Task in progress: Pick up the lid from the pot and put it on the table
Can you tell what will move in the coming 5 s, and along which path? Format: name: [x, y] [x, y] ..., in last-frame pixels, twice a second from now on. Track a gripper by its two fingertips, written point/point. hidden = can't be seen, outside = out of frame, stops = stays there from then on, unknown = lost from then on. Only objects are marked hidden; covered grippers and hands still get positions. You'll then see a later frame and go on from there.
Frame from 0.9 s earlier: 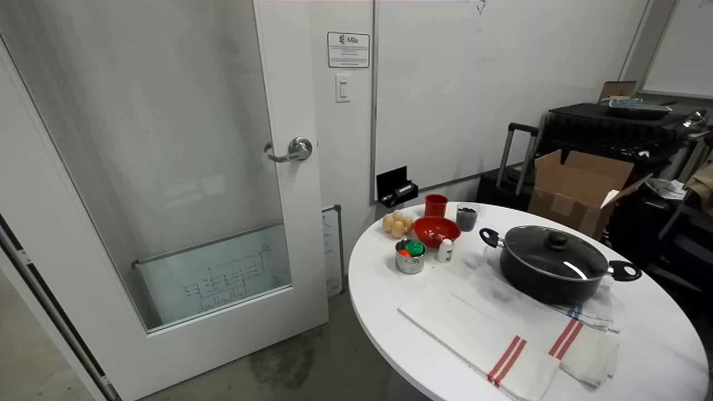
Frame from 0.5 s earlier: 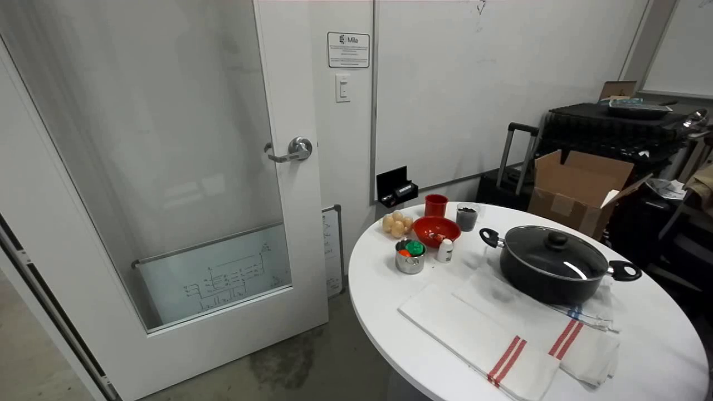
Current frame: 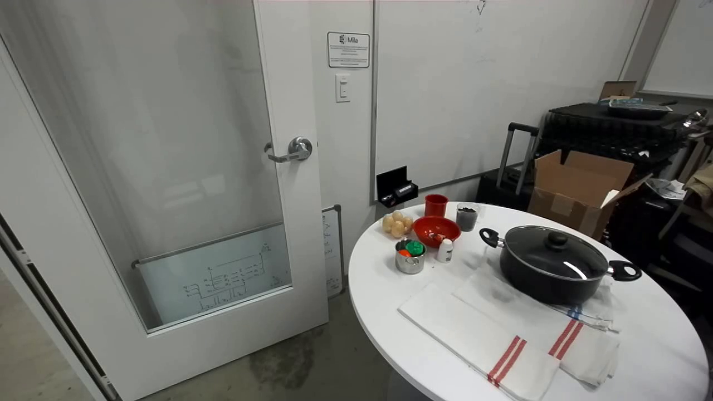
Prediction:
glass lid with black knob: [556, 252] [556, 252] [556, 252] [556, 252] [556, 252] [556, 252] [556, 252] [556, 251] [555, 251] [554, 248] [548, 238]
gripper: outside [708, 138]/[698, 151] [641, 163]/[640, 172] [602, 187]/[600, 197] [575, 205]/[572, 216] [569, 223]/[567, 235] [565, 233]/[564, 245] [562, 236]/[560, 246] [560, 238]/[559, 245] [560, 235]/[559, 242] [554, 221]/[553, 228]

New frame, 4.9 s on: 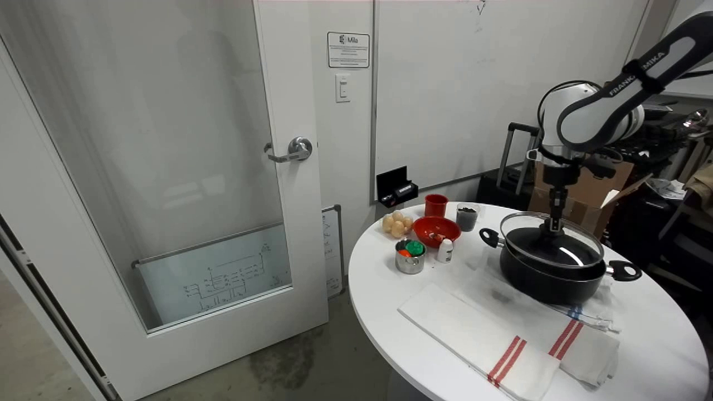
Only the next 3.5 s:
glass lid with black knob: [551, 239] [539, 234] [520, 246] [505, 262] [492, 277] [486, 291] [482, 300] [478, 302]
gripper: [556, 225]/[556, 232] [543, 216]/[544, 223] [522, 226]/[527, 235] [500, 244]/[509, 254] [488, 256]/[498, 267] [483, 270]/[492, 281] [480, 280]/[489, 290] [476, 284]/[484, 294]

